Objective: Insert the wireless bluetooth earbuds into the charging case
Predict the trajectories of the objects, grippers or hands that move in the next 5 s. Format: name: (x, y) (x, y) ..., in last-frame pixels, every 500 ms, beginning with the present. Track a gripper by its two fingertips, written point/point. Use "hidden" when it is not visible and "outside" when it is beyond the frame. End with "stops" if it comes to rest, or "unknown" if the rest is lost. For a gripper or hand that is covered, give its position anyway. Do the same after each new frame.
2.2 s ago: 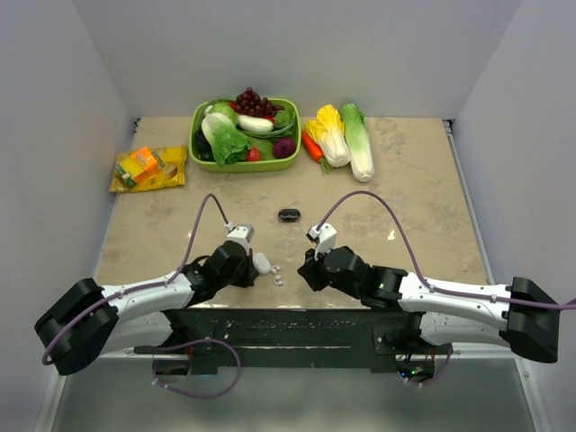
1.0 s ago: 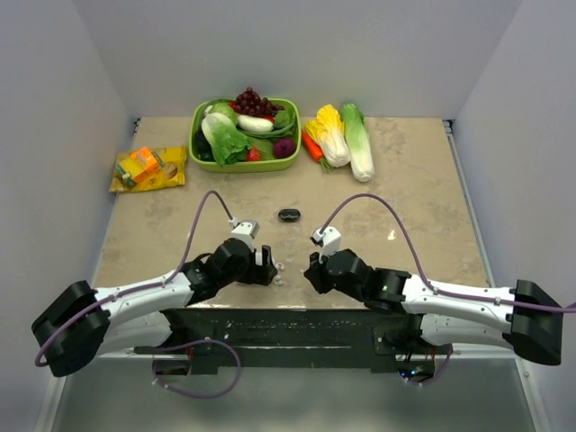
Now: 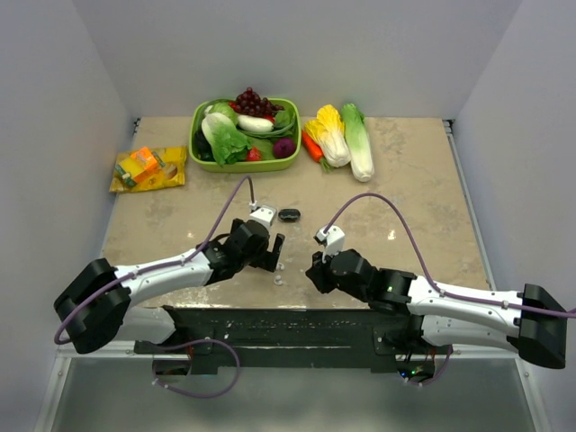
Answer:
white charging case: hidden hidden hidden hidden hidden hidden hidden (271, 236) (278, 245) (284, 258) (284, 252)
robot's left gripper: (248, 245)/(276, 256) (248, 250)/(274, 262) (249, 251)/(276, 263) (248, 256)/(273, 267) (250, 256)/(272, 266) (250, 256)/(274, 267) (252, 257)/(272, 266) (265, 229)/(283, 240) (276, 243)/(290, 264) (283, 246)/(294, 270) (283, 241)/(295, 267)
robot's right gripper: (306, 272)/(309, 271) (307, 273)/(309, 271) (306, 273)/(309, 271) (306, 273)/(309, 271) (307, 273)/(310, 271) (307, 274)/(310, 271) (310, 272)/(314, 269) (306, 246)/(321, 238) (294, 244)/(318, 230) (280, 255)/(304, 239) (280, 256)/(303, 241)

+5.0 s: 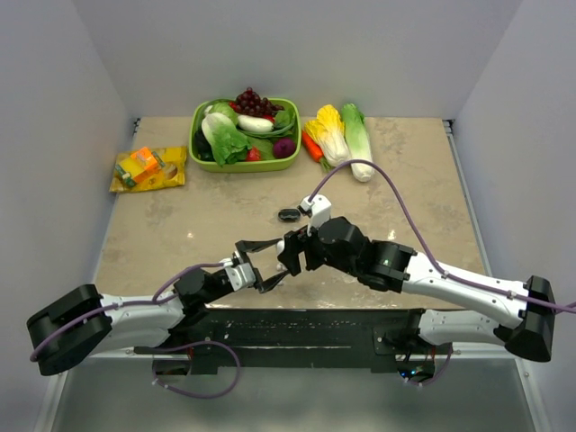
white charging case: (284, 251) (286, 250) (287, 252) (288, 252) (288, 251) (288, 251) (288, 251) (289, 250) (295, 247) (299, 248) (300, 241)
robot's left gripper: (283, 241)/(295, 267) (284, 240)/(296, 266) (284, 239)/(296, 265) (283, 239)/(296, 265) (282, 238)/(295, 264) (283, 238)/(295, 265) (283, 238)/(295, 265) (283, 238)/(295, 265) (288, 233)/(301, 260) (287, 228)/(305, 262) (292, 239)/(306, 271)
robot's right gripper: (281, 256)/(303, 241) (286, 253)/(308, 240) (291, 249)/(313, 236) (295, 244)/(313, 234) (294, 242)/(307, 235) (291, 245)/(301, 239) (290, 245)/(297, 241) (292, 245)/(295, 243) (299, 240)/(302, 238) (303, 241)/(305, 239) (305, 233)/(307, 229)

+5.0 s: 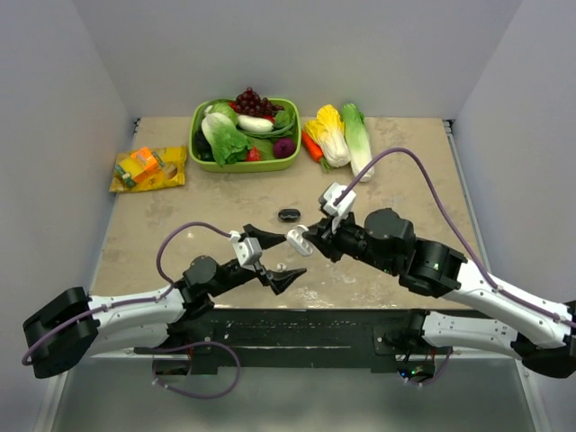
white charging case: (300, 240) (307, 255) (303, 258) (302, 259) (302, 260) (298, 261) (279, 258) (243, 238) stops
robot's left gripper: (290, 237)/(305, 268) (302, 246)/(305, 278) (309, 253)/(309, 274) (310, 259)/(310, 271) (310, 257)/(310, 272) (309, 261)/(309, 272) (285, 261)/(287, 270) (249, 236)/(254, 243) stops
robot's right gripper: (305, 231)/(307, 228) (309, 245)/(311, 241) (306, 248)/(308, 244) (305, 249)/(307, 246) (304, 250)/(305, 247) (302, 253)/(306, 246) (320, 221)/(340, 209) (292, 278)/(301, 270) (274, 290)/(284, 280) (266, 287)/(276, 278) (266, 285)/(276, 276)

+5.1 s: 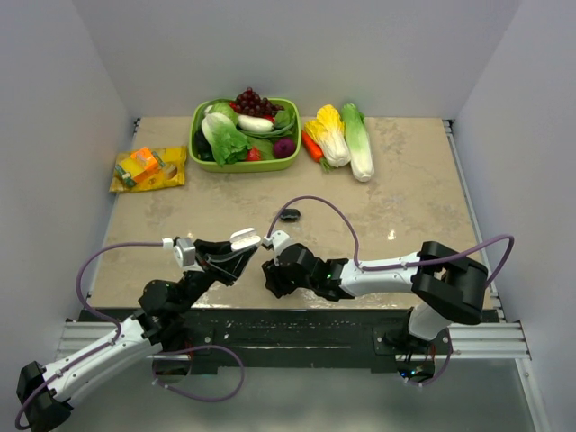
robot's right gripper: (266, 285)/(276, 277) (269, 285)/(279, 277) (270, 284)/(280, 276) (274, 281)/(282, 275) (278, 279)/(285, 274) (271, 280)/(283, 270) (268, 289)/(278, 280) (267, 289)/(277, 279) (269, 284)/(280, 274) (279, 275)/(284, 272) (287, 270)/(287, 270)

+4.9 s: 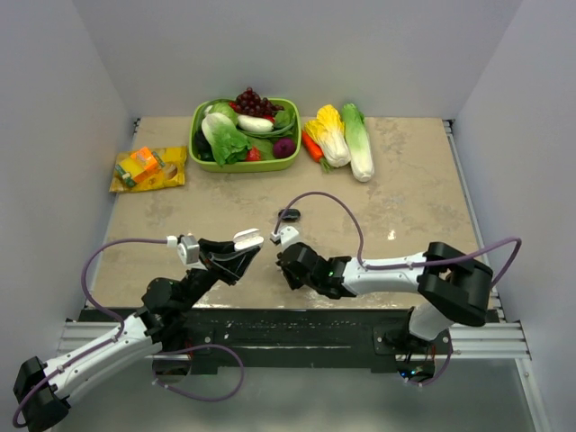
white charging case: (248, 239) (259, 246) (283, 268) (295, 271) (296, 273) (296, 274) (285, 270) (273, 267) (269, 264) stops
white earbud: hidden (300, 255) (303, 273) (306, 276) (304, 278) (303, 278) (292, 274) (280, 269) (276, 267) stops
robot's left gripper: (253, 240)/(259, 246) (261, 241)/(266, 247) (291, 269)/(292, 279) (302, 273)/(301, 283) (303, 275)/(302, 286) (303, 275)/(302, 286) (301, 271)/(301, 281) (279, 266)/(280, 276) (273, 262)/(275, 272) stops
robot's right gripper: (285, 272)/(285, 272) (304, 252)/(304, 252) (307, 274)/(307, 273) (308, 276)/(308, 275) (306, 277)/(306, 276) (305, 277)/(305, 276) (314, 271)/(322, 254) (308, 250)/(316, 246) (278, 266)/(284, 261) (280, 268)/(280, 268) (284, 267)/(284, 267)

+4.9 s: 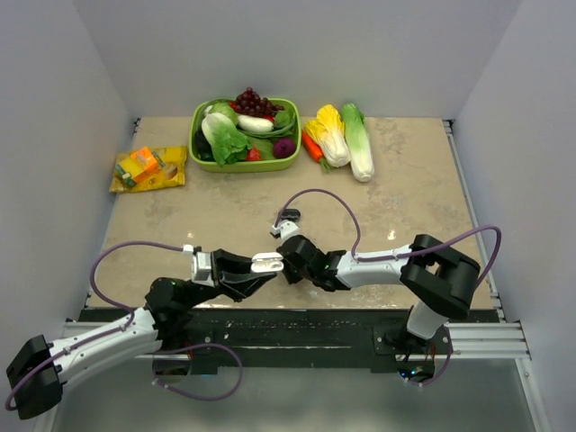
robot's right gripper: (283, 268)/(283, 268) (289, 267)/(291, 265) (294, 265)/(296, 264) (293, 261)/(295, 259) (284, 256)/(293, 250) (274, 247)/(283, 241) (267, 271)/(272, 267) (271, 267)/(278, 263) (283, 260)/(292, 255) (275, 248)/(285, 242) (275, 258)/(284, 251)

